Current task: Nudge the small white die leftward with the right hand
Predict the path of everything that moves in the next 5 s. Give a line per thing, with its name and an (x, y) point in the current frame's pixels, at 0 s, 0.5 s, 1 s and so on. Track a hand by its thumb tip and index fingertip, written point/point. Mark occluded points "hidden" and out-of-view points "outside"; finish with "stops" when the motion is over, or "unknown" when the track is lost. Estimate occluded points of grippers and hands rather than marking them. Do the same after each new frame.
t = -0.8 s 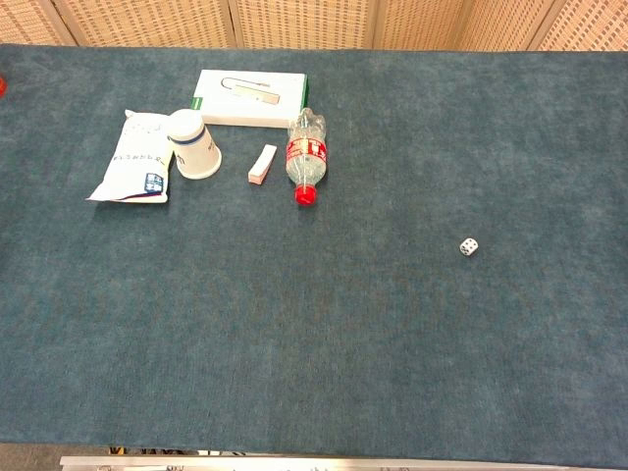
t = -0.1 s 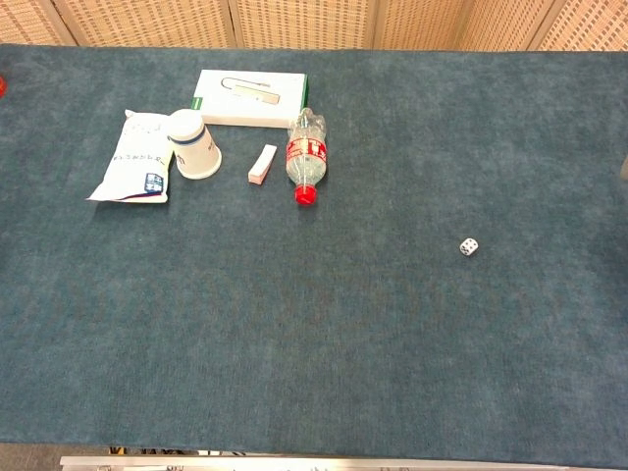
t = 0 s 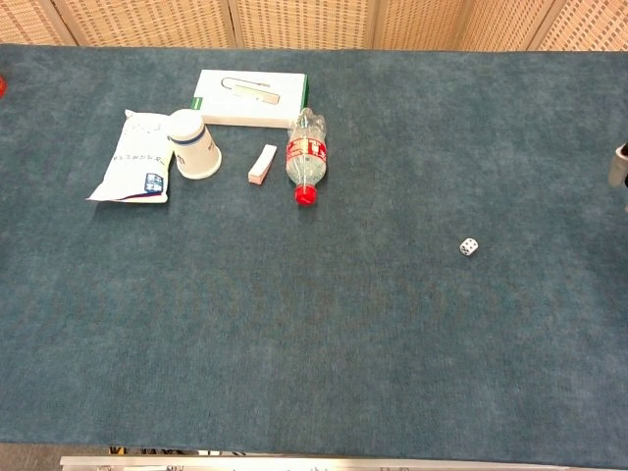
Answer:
small white die: (469, 247) (469, 247) (469, 247) (469, 247) (467, 250) (463, 255) (461, 259) (461, 260) (459, 258) (452, 254) (438, 250)
silver five-fingered robot hand: (626, 190)/(613, 184) (574, 199)/(567, 209) (527, 207)/(525, 227) (492, 218)/(491, 236) (477, 225)/(476, 242) (469, 233)/(468, 249) (470, 241)/(469, 258) (480, 246)/(479, 264) (481, 247)/(480, 264) (471, 246)/(470, 263) (455, 241)/(453, 257)

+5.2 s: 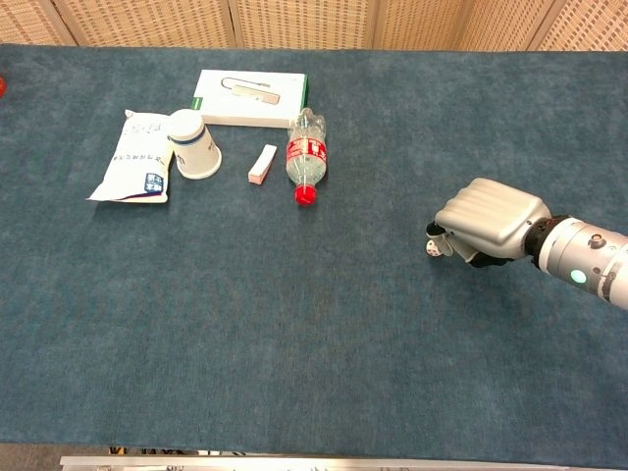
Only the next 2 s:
silver five-fingered robot hand: (450, 238)/(447, 255) (441, 228)/(439, 244) (473, 210)/(463, 224) (565, 179)/(546, 181) outside

